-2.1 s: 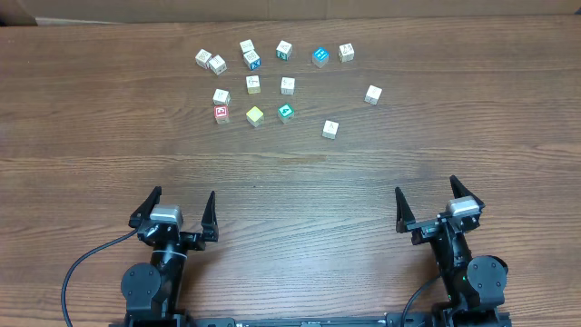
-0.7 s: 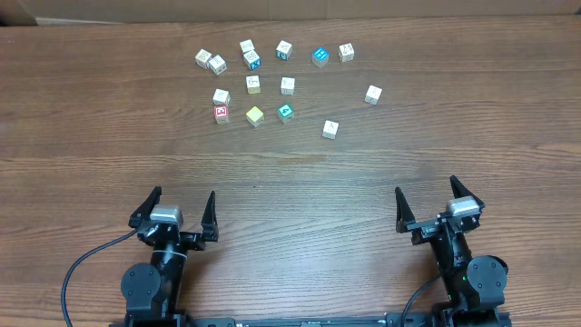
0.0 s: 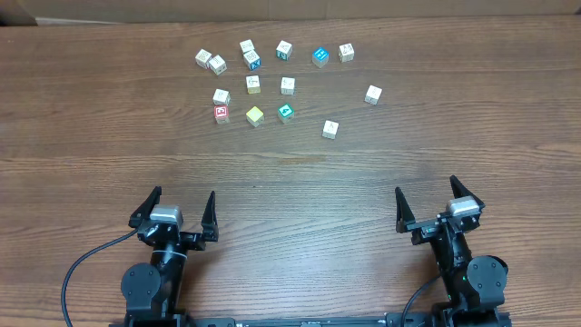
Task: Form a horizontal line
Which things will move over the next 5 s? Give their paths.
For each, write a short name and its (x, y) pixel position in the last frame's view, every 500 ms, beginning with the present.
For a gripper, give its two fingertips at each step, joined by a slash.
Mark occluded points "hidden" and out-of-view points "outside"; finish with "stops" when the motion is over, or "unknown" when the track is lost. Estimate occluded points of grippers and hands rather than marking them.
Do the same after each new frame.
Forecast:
robot's left gripper: (162, 189)/(210, 193) (162, 189)/(210, 193) (162, 189)/(210, 193) (162, 189)/(210, 193) (162, 189)/(210, 193) (162, 186)/(211, 192) (126, 184)/(192, 199) (134, 111)/(205, 151) outside/(212, 10) outside outside

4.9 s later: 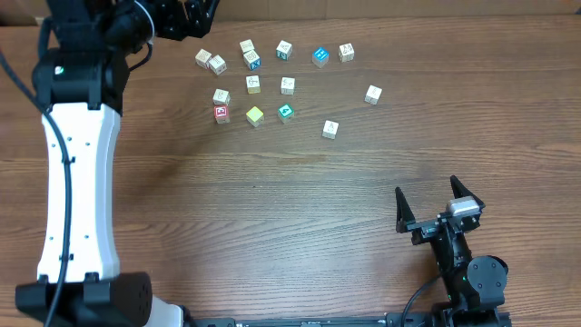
robot's left gripper: outside (182, 14)/(223, 13) (188, 35)/(222, 32) (204, 35)/(204, 34) (202, 34)/(204, 34) (195, 36)/(198, 36) (189, 38)/(204, 36) (184, 39)/(208, 36) (183, 39)/(210, 36) (178, 40)/(214, 35) (172, 41)/(215, 34)

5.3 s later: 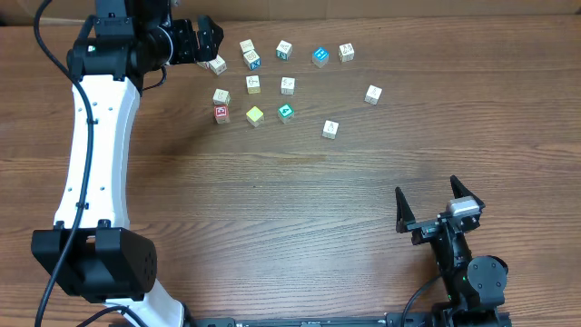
robot's left gripper: (174, 41)/(218, 35) (174, 44)/(218, 38) (176, 44)/(216, 39) (199, 53)/(216, 51) (212, 65)/(218, 64) (215, 68)/(215, 68) (215, 72)/(218, 72) (222, 75)/(231, 73) (210, 78)/(249, 73) (210, 81)/(249, 76) (216, 95)/(255, 91)

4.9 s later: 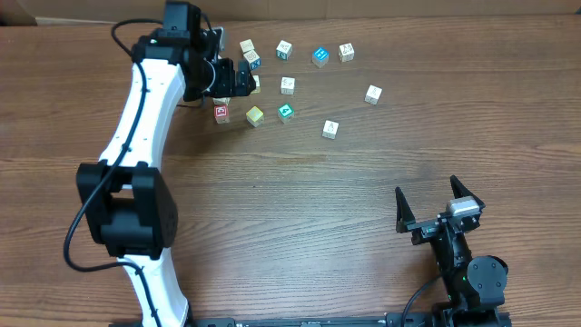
yellow-topped wooden block: (255, 116) (255, 116) (255, 116) (255, 116) (255, 116) (255, 116) (255, 118) (254, 124) (252, 137) (258, 148) (258, 162)
robot's left gripper: (215, 92)/(253, 87) (217, 98)/(256, 94) (217, 100)/(256, 96) (232, 99)/(258, 98) (244, 97)/(264, 98) (245, 111)/(267, 116) (251, 113)/(265, 117) (252, 118)/(261, 120) (251, 130)/(259, 131) (257, 145)/(265, 145) (257, 163)/(265, 163)

